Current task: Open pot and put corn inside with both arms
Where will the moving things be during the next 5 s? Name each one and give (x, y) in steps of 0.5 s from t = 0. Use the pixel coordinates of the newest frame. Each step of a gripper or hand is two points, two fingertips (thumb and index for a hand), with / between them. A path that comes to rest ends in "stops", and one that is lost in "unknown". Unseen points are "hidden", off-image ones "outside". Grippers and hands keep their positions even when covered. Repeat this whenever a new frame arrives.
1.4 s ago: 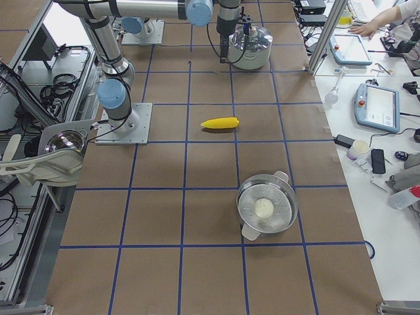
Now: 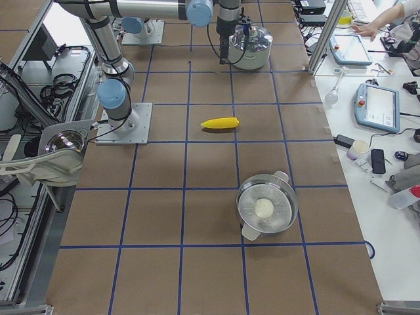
left gripper: (222, 64)/(223, 60) (222, 65)/(223, 60) (222, 65)/(223, 60) (223, 66)/(224, 62) (224, 69)/(225, 64) (226, 72)/(226, 67) (226, 94)/(226, 88) (226, 116)/(226, 110) (227, 125)/(227, 118) (227, 128)/(227, 121) (231, 126)/(231, 119)
right gripper: outside outside outside outside outside outside outside outside outside (250, 15)/(250, 11) (252, 28)/(252, 23)
human hand: (356, 25)/(350, 28) (360, 25)/(354, 28) (363, 24)/(358, 28) (367, 30)/(363, 35) (371, 43)/(370, 48) (375, 55)/(377, 62) (378, 35)/(377, 42) (381, 14)/(377, 21) stops

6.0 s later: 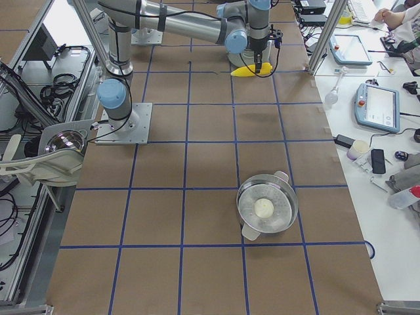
yellow corn cob: (252, 70) (255, 58) (257, 47) (260, 35) (258, 38) (255, 42) (253, 46) stops
left gripper: (258, 73)/(258, 68) (260, 62)/(260, 56) (262, 50)/(262, 45) (264, 38)/(264, 33) (263, 37)/(263, 32) (262, 36)/(261, 31) (261, 36)/(260, 30) (254, 44)/(254, 38) (246, 53)/(247, 48) (232, 57)/(233, 52) (227, 56)/(227, 52)
right gripper: (250, 23)/(250, 19) (243, 19)/(243, 15) (236, 15)/(236, 11) (229, 11)/(229, 7) (228, 12)/(228, 8) (228, 13)/(228, 10) (227, 14)/(227, 11) stops

